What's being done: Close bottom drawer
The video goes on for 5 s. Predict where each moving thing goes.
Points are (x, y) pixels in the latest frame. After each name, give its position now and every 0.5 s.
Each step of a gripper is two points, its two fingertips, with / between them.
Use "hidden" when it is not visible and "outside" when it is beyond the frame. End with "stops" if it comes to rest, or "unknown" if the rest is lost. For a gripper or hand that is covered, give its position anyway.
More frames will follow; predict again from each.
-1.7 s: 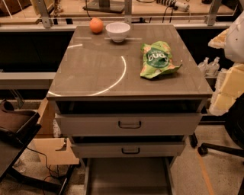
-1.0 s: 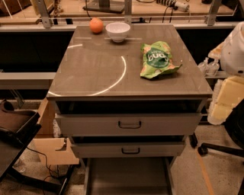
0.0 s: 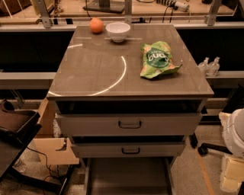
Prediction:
white robot gripper with yellow padded fingers: (220, 114)/(223, 187) (214, 137)/(213, 192) (207, 154)/(206, 193) (200, 167)/(201, 193) (193, 181)/(196, 193) (187, 184)/(189, 193) (180, 188)/(183, 193) (172, 190)/(175, 193) (166, 192)/(168, 193) (166, 193)/(168, 193) outside

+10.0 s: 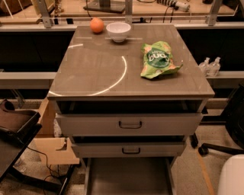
grey drawer with black handle: (129, 188) (129, 186) (129, 184) (129, 182) (129, 180) (128, 176) (128, 174) (128, 171) (128, 170) (128, 169) (128, 168)
white robot gripper with yellow padded fingers: outside outside outside outside (162, 193)/(164, 193) (157, 193)/(159, 193) (152, 188)/(154, 193) (149, 183)/(151, 193) (147, 181)/(149, 193) (146, 179)/(148, 191) (146, 176)/(148, 188)

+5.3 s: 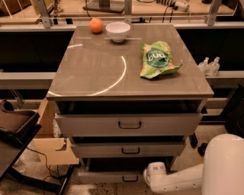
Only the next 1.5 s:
white robot gripper with yellow padded fingers: (147, 174)/(149, 185) (150, 174)/(152, 185) (148, 173)/(151, 184) (147, 169)/(149, 179)

